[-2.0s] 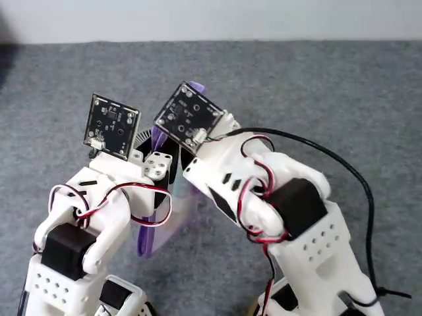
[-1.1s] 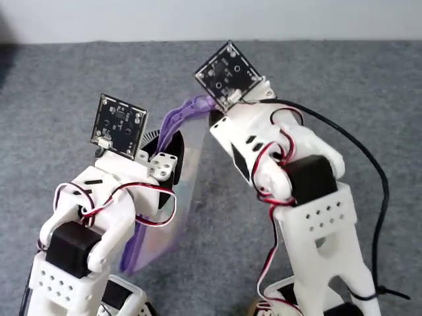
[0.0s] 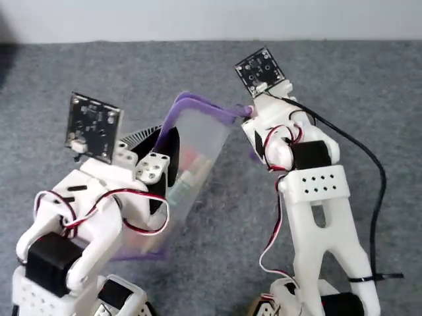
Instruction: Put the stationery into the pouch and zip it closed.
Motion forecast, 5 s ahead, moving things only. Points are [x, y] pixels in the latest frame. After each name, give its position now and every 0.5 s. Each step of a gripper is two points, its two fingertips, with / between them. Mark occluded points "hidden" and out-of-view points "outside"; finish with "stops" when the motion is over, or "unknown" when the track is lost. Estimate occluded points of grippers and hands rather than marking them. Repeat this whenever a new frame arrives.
clear pouch with purple zipper: [175, 180] [194, 170] [213, 160] [221, 160] [222, 168] [224, 176] [227, 180] [230, 182] [241, 184] [263, 180] [286, 167]
green and white glue stick: [178, 191] [186, 183] [193, 174] hidden hidden hidden hidden hidden hidden [226, 186] [248, 181]
yellow pen: [183, 197] [194, 186] [205, 174] [211, 174] [213, 181] [215, 188] [216, 190] [217, 191] [223, 192] [245, 196] [271, 191]
peach pen with clear cap: [175, 194] [200, 183] [226, 172] [237, 175] [238, 186] [240, 198] [242, 202] [245, 205] [253, 206] [267, 206] [279, 200]
small orange eraser: [188, 158] [207, 154] [226, 150] hidden hidden hidden hidden [258, 196] [266, 197] [283, 198] [279, 189]
left gripper: [169, 125]/[176, 127] [156, 120]/[162, 122] [143, 115]/[149, 117] [146, 116]/[156, 119] [159, 121]/[177, 125] [173, 126]/[199, 132] [177, 129]/[203, 134] [180, 131]/[206, 137] [181, 132]/[207, 138] [177, 137]/[201, 141] [150, 140]/[173, 143]
right gripper: [248, 115]/[253, 111] [254, 109]/[260, 105] [259, 103]/[266, 99] [263, 113]/[270, 109] [264, 135]/[272, 129] [266, 157]/[275, 149] [281, 179]/[290, 173] [298, 196]/[309, 192] [318, 206]/[330, 203] [337, 209]/[348, 208] [337, 195]/[345, 195]

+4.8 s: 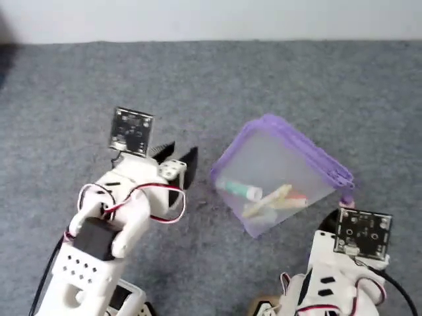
clear pouch with purple zipper: [277, 174] [300, 156] [254, 145] [238, 150] [222, 155] [212, 158] stops
green and white glue stick: [239, 189] [260, 169] [214, 149] [202, 147] [190, 145] [183, 144] stops
yellow pen: [267, 201] [278, 176] [231, 159] [218, 160] [205, 161] [196, 162] stops
peach pen with clear cap: [277, 205] [281, 193] [233, 174] [218, 175] [203, 175] [194, 176] stops
small orange eraser: [296, 197] [253, 176] [203, 155] [190, 152] [177, 149] [169, 147] stops
left gripper: [175, 142]/[197, 146] [113, 138]/[137, 138] [80, 148]/[105, 145] [81, 155]/[106, 152] [82, 163]/[106, 159] [92, 170]/[110, 167] [115, 178]/[119, 178] [123, 198]/[127, 198] [127, 207]/[131, 206] stops
right gripper: [340, 209]/[349, 208] [331, 175]/[340, 176] [299, 171]/[307, 171] [284, 180]/[298, 178] [269, 189]/[289, 186] [273, 196]/[291, 193] [306, 202]/[311, 201] [313, 213]/[317, 213] [315, 218]/[319, 218] stops

